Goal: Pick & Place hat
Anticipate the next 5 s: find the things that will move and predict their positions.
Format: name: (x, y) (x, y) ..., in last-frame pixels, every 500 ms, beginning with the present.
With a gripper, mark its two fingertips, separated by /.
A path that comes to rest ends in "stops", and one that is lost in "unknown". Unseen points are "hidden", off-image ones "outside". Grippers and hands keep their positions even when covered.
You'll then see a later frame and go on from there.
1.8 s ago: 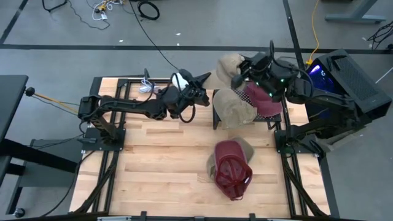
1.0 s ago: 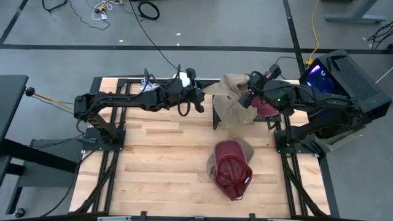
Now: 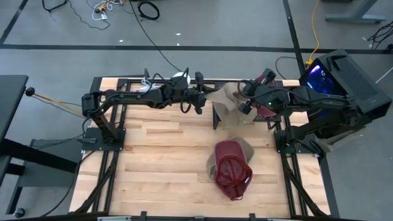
tan baseball cap: (230, 97) (234, 94) (236, 93) (237, 92) (238, 92) (236, 97) (234, 101) (234, 101) (232, 103) (230, 107) (228, 108)
left gripper: (217, 89)/(217, 91) (218, 85)/(217, 97) (217, 83)/(217, 98) (216, 82)/(216, 96) (215, 81)/(215, 95) (214, 82)/(214, 95) (214, 83)/(215, 98) (215, 92)/(214, 106) (216, 97)/(214, 111) (217, 97)/(216, 111) (218, 97)/(217, 110)
right gripper: (242, 92)/(241, 95) (249, 81)/(245, 90) (249, 75)/(244, 86) (245, 74)/(240, 83) (242, 74)/(237, 82) (242, 80)/(237, 87) (242, 84)/(237, 91) (242, 85)/(236, 92) (240, 89)/(235, 96) (237, 95)/(233, 104) (236, 99)/(233, 110)

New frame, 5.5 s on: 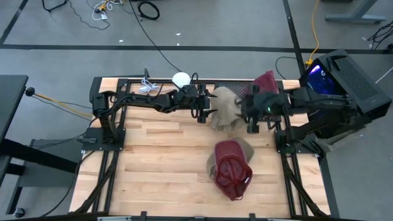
left gripper: (218, 96)/(217, 110) (218, 96)/(217, 110) (218, 96)/(217, 110) (218, 97)/(217, 108) (217, 98)/(218, 107) (217, 99)/(217, 108) (217, 100)/(216, 110) (218, 102)/(217, 111) (218, 103)/(217, 113) (218, 107)/(218, 117) (218, 103)/(217, 113)
right gripper: (235, 103)/(235, 115) (233, 124)/(234, 134) (229, 135)/(231, 144) (226, 128)/(228, 136) (229, 120)/(232, 128) (238, 113)/(237, 118) (243, 106)/(240, 112) (246, 99)/(242, 111) (249, 93)/(244, 109) (236, 101)/(237, 119) (236, 100)/(235, 118)

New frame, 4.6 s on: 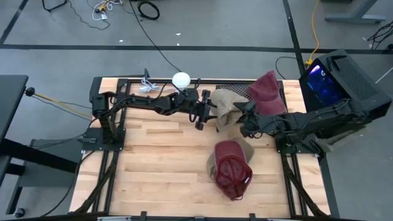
tan baseball cap: (228, 107) (229, 104) (233, 100) (236, 98) (234, 99) (233, 99) (233, 100) (233, 100) (233, 101) (233, 101) (231, 103)
tan baseball cap: (229, 109) (230, 106) (233, 102) (236, 99) (235, 101) (234, 101) (234, 102) (234, 102) (235, 103) (234, 103) (232, 104)
left gripper: (218, 107)/(218, 117) (218, 102)/(217, 112) (217, 100)/(216, 110) (217, 102)/(216, 113) (219, 104)/(217, 114) (219, 104)/(217, 114) (216, 117)/(214, 126) (213, 129)/(210, 138) (210, 142)/(206, 150) (215, 157)/(210, 165) (218, 160)/(213, 166)
right gripper: (233, 103)/(236, 122) (236, 99)/(235, 118) (242, 92)/(238, 110) (248, 89)/(243, 105) (247, 98)/(242, 111) (245, 103)/(241, 113) (241, 113)/(239, 126) (236, 123)/(237, 139) (232, 133)/(235, 152) (230, 152)/(236, 170) (225, 157)/(234, 174)

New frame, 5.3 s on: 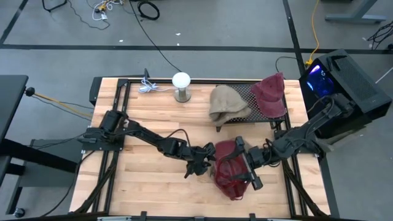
tan baseball cap: (228, 104) (227, 105) (226, 106) (226, 106) (226, 106) (226, 106) (226, 106) (226, 106) (225, 107) (205, 108) (193, 110)
tan baseball cap: (229, 106) (228, 107) (227, 107) (227, 107) (227, 107) (227, 107) (227, 107) (227, 108) (226, 108) (207, 108) (194, 108)
maroon baseball cap: (232, 169) (230, 165) (228, 161) (209, 163) (189, 137) (190, 131) (190, 129) (202, 139) (213, 150) (222, 161) (224, 167)
left gripper: (217, 160)/(213, 165) (214, 158)/(212, 162) (212, 156)/(211, 159) (190, 160)/(188, 162) (172, 134)/(170, 136) (174, 128)/(173, 130) (174, 126)/(173, 128) (178, 123)/(176, 127) (192, 130)/(186, 139) (210, 141)/(204, 155) (219, 146)/(212, 160)
right gripper: (221, 160)/(230, 178) (221, 160)/(230, 178) (220, 160)/(229, 178) (223, 156)/(231, 175) (221, 150)/(225, 169) (214, 120)/(210, 137) (211, 117)/(207, 128) (223, 137)/(221, 142) (228, 151)/(227, 154) (227, 158)/(226, 160) (225, 161)/(224, 164)

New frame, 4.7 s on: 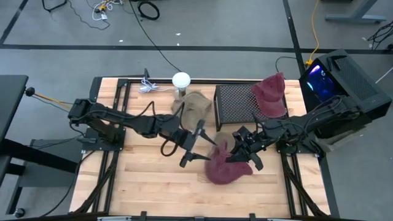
maroon baseball cap: (225, 165) (224, 168) (222, 171) (219, 170) (208, 164) (197, 145) (195, 115) (202, 101) (203, 94) (204, 93) (209, 98)
left gripper: (217, 145)/(211, 160) (219, 146)/(212, 160) (221, 148)/(212, 161) (215, 152)/(209, 163) (206, 151)/(203, 156) (197, 135)/(196, 137) (195, 106)/(194, 108) (200, 92)/(199, 94) (203, 89)/(202, 90) (204, 87)/(205, 90) (203, 88)/(206, 96)
right gripper: (227, 159)/(225, 161) (224, 163)/(223, 165) (221, 167)/(221, 169) (219, 165)/(219, 169) (217, 156)/(217, 164) (213, 135)/(212, 145) (211, 106)/(207, 118) (217, 88)/(209, 102) (213, 83)/(205, 95) (211, 84)/(205, 92) (215, 92)/(213, 94)

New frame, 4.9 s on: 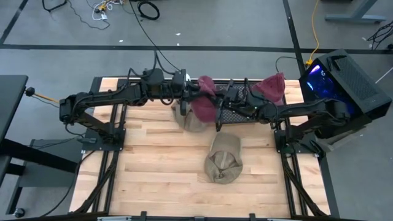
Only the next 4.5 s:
maroon baseball cap: (204, 99) (225, 90) (254, 87) (267, 91) (278, 92) (276, 93) stops
left gripper: (202, 88)/(206, 95) (208, 90)/(207, 103) stops
right gripper: (211, 93)/(209, 95) (232, 89)/(231, 91) (256, 85)/(255, 88) (271, 89)/(270, 92) (283, 91)/(282, 93) (279, 94)/(277, 96) (276, 95)/(274, 97) (278, 91)/(272, 94) (279, 84)/(267, 92) (274, 80)/(267, 86)

